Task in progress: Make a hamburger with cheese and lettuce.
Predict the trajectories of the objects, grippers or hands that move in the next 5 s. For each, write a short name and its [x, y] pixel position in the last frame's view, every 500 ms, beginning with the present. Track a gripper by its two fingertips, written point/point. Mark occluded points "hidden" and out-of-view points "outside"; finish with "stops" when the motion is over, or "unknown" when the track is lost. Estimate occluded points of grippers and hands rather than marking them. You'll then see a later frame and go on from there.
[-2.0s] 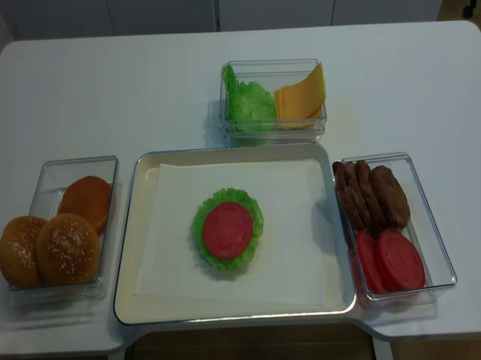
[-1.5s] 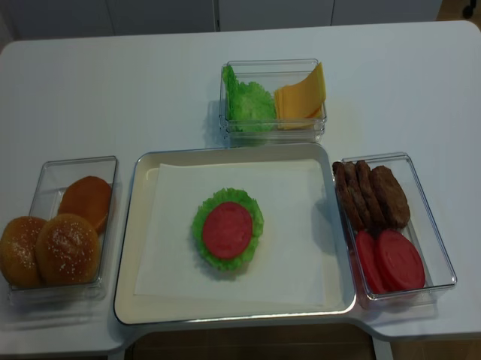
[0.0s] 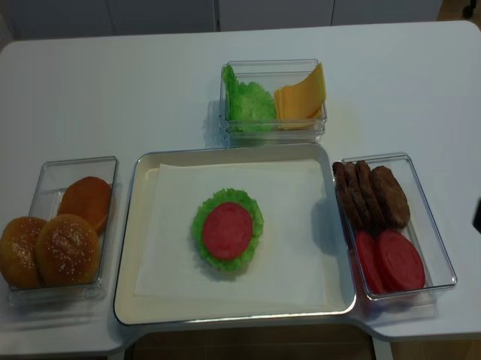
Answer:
brown burger patty: [348, 196] [348, 196] [348, 196] [348, 196] [348, 196] [348, 196] [349, 196] [349, 196] [349, 191] [365, 167] [341, 164]
black robot gripper: outside outside [346, 150]/[375, 143] [320, 175]/[350, 166] [324, 181]/[353, 173] [324, 184]/[349, 177] [336, 182]/[346, 179] [336, 180]/[346, 177] [336, 174]/[347, 171] [352, 144]/[365, 141] [327, 143]/[341, 139]

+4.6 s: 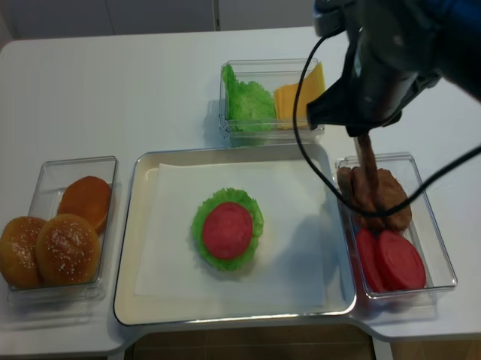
brown burger patty: [368, 162] [333, 166] [258, 189] [245, 208] [243, 209] [239, 210] stops
black robot gripper: [356, 138]/[369, 135] [318, 146]/[332, 142] [238, 184]/[251, 174] [224, 206]/[236, 195] [222, 208]/[234, 196] [217, 212]/[229, 200] [216, 211]/[228, 199] [215, 211]/[227, 198] [215, 212]/[227, 199] [214, 212]/[227, 200] [212, 216]/[227, 199]

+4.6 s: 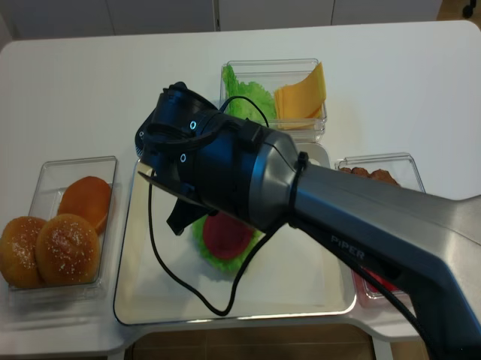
brown burger patty: [238, 205] [237, 209] [237, 212] [235, 217] [229, 225] stops
black robot gripper: [214, 212]/[227, 200] [212, 217]/[228, 199] [209, 222]/[228, 199] [204, 230]/[227, 203] [195, 241]/[225, 211] [217, 230]/[254, 195] [302, 209]/[340, 188] [388, 188]/[426, 181] [439, 175]/[478, 176] outside outside

